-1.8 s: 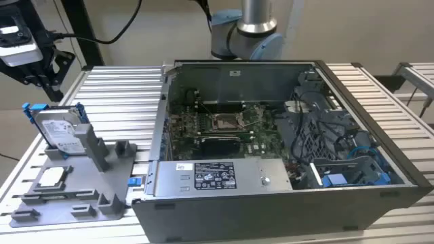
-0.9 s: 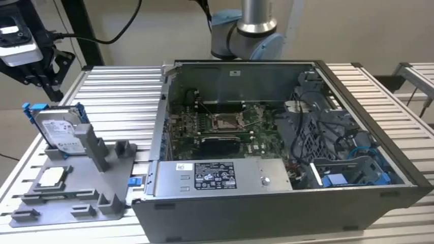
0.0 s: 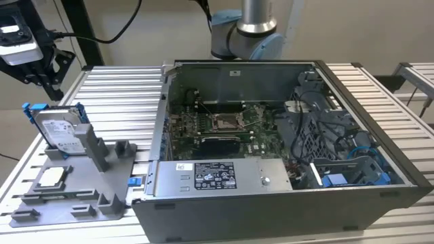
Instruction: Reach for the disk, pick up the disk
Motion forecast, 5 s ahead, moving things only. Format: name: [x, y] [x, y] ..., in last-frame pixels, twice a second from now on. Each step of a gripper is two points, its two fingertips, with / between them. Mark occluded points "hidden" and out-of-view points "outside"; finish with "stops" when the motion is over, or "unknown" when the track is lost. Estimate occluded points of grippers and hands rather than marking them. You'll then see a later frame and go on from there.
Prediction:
gripper: [59, 101]/[59, 101] [53, 99]/[53, 99] [45, 99]/[45, 99] [40, 98]/[40, 98] [36, 98]/[36, 98] stops

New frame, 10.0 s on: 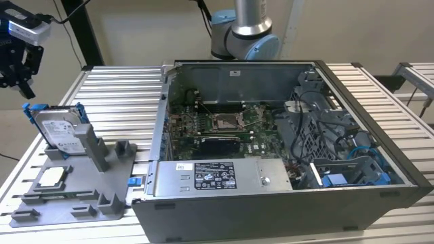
gripper: [31, 100]/[31, 100] [30, 100]/[30, 100] [31, 100]/[31, 100] [31, 100]/[31, 100] [31, 101]/[31, 101] [33, 101]/[33, 101] [36, 101]/[36, 101] [36, 101]/[36, 101] [36, 101]/[36, 101] [46, 84]/[18, 109] [47, 84]/[18, 109]

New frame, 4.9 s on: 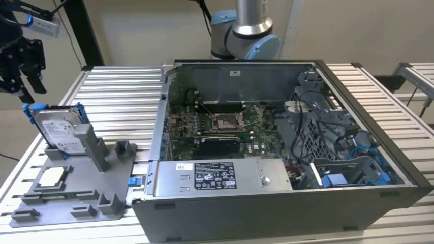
gripper: [47, 84]/[18, 109] [47, 84]/[18, 109] [48, 87]/[21, 112] [50, 90]/[24, 116] [52, 93]/[27, 119] [53, 97]/[29, 123] [54, 100]/[31, 126] [55, 102]/[34, 128] [56, 106]/[37, 132] [58, 109]/[40, 135] [59, 112]/[42, 138]

